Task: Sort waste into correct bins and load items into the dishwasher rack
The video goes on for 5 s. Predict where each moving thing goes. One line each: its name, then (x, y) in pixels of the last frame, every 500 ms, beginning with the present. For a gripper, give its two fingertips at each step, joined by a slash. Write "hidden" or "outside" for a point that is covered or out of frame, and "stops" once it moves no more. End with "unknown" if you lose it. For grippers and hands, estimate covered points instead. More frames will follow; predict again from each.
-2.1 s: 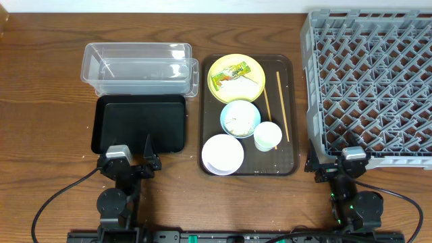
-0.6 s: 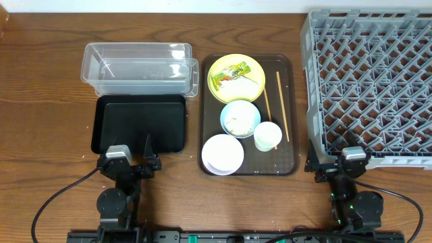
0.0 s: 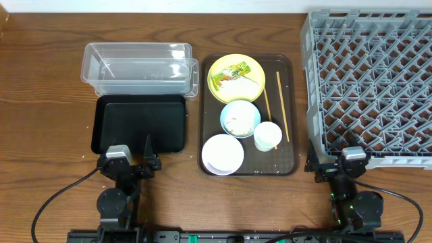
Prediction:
crumpled white napkin: (240, 88) (240, 88) (240, 88) (240, 88) (240, 88) (240, 88) (240, 88) (239, 87) (239, 85) (238, 82) (223, 61)
robot's left gripper: (113, 141)/(147, 138) (113, 141)/(147, 138) (114, 140)/(148, 138) (115, 128)/(152, 131) (126, 84)/(162, 89) (194, 39)/(223, 52) (220, 56)/(242, 74) (226, 64)/(245, 85) (228, 74)/(240, 87) (234, 80)/(234, 80) (216, 46)/(217, 46)
robot's right gripper: (310, 140)/(347, 136) (310, 140)/(347, 136) (310, 140)/(347, 134) (311, 134)/(350, 124) (311, 110)/(350, 100) (306, 103)/(344, 93) (306, 110)/(342, 101) stops

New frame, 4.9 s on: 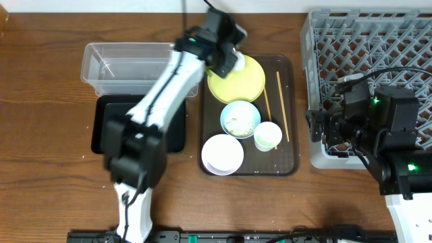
green and yellow snack wrapper: hidden (174, 53) (145, 62) (145, 66) stops
crumpled white napkin: (234, 63) (193, 58) (162, 66) (159, 75) (156, 83) stops
white cup: (267, 136) (267, 136) (267, 136) (267, 136) (267, 136) (267, 136) (267, 136) (267, 137) (267, 138) (266, 138) (254, 126)
light blue bowl: (240, 119) (240, 119) (240, 119) (240, 119) (240, 119) (240, 119) (240, 119) (240, 119) (240, 119) (240, 119) (226, 117)
rice and food scraps: (239, 124) (239, 124) (239, 124) (239, 124) (239, 124) (239, 124) (239, 124) (239, 124) hidden hidden (226, 123)
robot's left gripper: (225, 58)/(226, 58) (182, 49)/(183, 50) (145, 56)/(152, 65) (129, 37)/(157, 52) (182, 66)/(206, 70) (223, 105)/(247, 109) (228, 107)/(252, 112) (251, 122)/(274, 131) (252, 136)/(260, 138) (256, 136)/(257, 136) (242, 124)/(243, 125)

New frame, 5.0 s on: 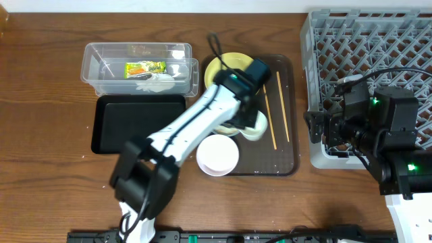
white cup: (254, 126) (236, 110) (242, 96) (247, 83) (245, 82) (244, 81) (264, 77) (317, 89) (347, 123) (345, 139) (335, 142)
robot's left gripper: (242, 124)/(243, 125) (221, 112)/(222, 112) (233, 100)/(233, 100) (239, 88)/(240, 88) (240, 87)/(240, 87) (240, 87)/(240, 87) (239, 85)/(241, 81) (227, 83)/(237, 83) (216, 93)/(230, 96) (214, 94)/(229, 98) (212, 93)/(227, 98)
robot's right gripper: (305, 114)/(341, 105) (305, 111)/(342, 104) (281, 97)/(309, 88) (266, 92)/(278, 70) (255, 93)/(261, 73) (251, 91)/(256, 75) (260, 84)/(266, 72) (322, 86)/(337, 90) (350, 123)/(370, 128) (341, 130)/(361, 136) (333, 123)/(362, 130)

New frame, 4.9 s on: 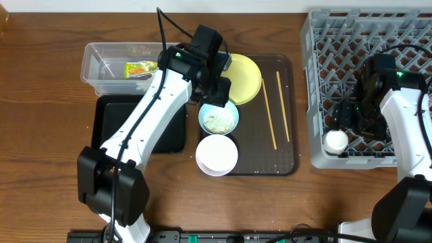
light blue bowl: (219, 117) (219, 117) (219, 117) (219, 117) (219, 117) (207, 115) (192, 113) (177, 111) (163, 111) (149, 110) (140, 110)
rice and food scraps: (219, 122) (219, 122) (219, 122) (219, 122) (219, 122) (207, 120) (192, 119) (177, 117) (160, 123) (143, 128) (134, 131)
robot's left gripper: (213, 94)/(228, 98) (211, 85)/(228, 90) (229, 109)/(244, 114) (233, 114)/(243, 116) (237, 120)/(240, 121) (237, 122)/(238, 122) (240, 112)/(241, 112) (196, 105)/(197, 105) (158, 103)/(159, 103) (139, 102)/(139, 102) (134, 101)/(134, 101)
robot's right gripper: (334, 128)/(363, 136) (322, 90)/(351, 95) (326, 92)/(357, 99) stops

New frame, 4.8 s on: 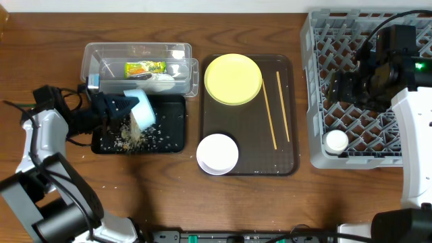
light blue bowl: (140, 109) (140, 111) (139, 113) (139, 114) (157, 107) (215, 102) (261, 115) (262, 125) (260, 129) (260, 130) (270, 121)
robot's left gripper: (133, 101)/(133, 100) (135, 101)/(135, 101) (129, 101)/(129, 100) (122, 101)/(122, 101) (137, 99)/(137, 98) (226, 104)/(226, 104) (265, 135)/(265, 136) (261, 137)/(271, 145) (194, 96)/(212, 98) (149, 99)/(172, 96) (145, 101)/(175, 98)
robot's right gripper: (327, 93)/(357, 100) (327, 93)/(357, 100) (326, 93)/(357, 100) (327, 93)/(357, 100) (327, 92)/(357, 99) (327, 92)/(357, 99) (327, 93)/(357, 99) (326, 92)/(357, 99) (288, 87)/(315, 88) (272, 117)/(283, 116) (275, 124)/(275, 124)

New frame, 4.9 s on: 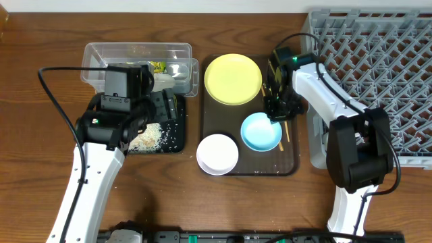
light blue bowl: (261, 132) (305, 80) (349, 29) (375, 7) (358, 15) (346, 27) (335, 38) (327, 50) stops
robot's right gripper: (273, 122)/(277, 122) (276, 123)/(276, 123) (375, 41)/(375, 41) (384, 11)/(384, 11) (367, 21)/(367, 21) (358, 30)/(358, 30) (329, 40)/(341, 37) (297, 48)/(318, 40) (239, 93)/(259, 84) (231, 140)/(244, 137) (239, 148)/(242, 147)

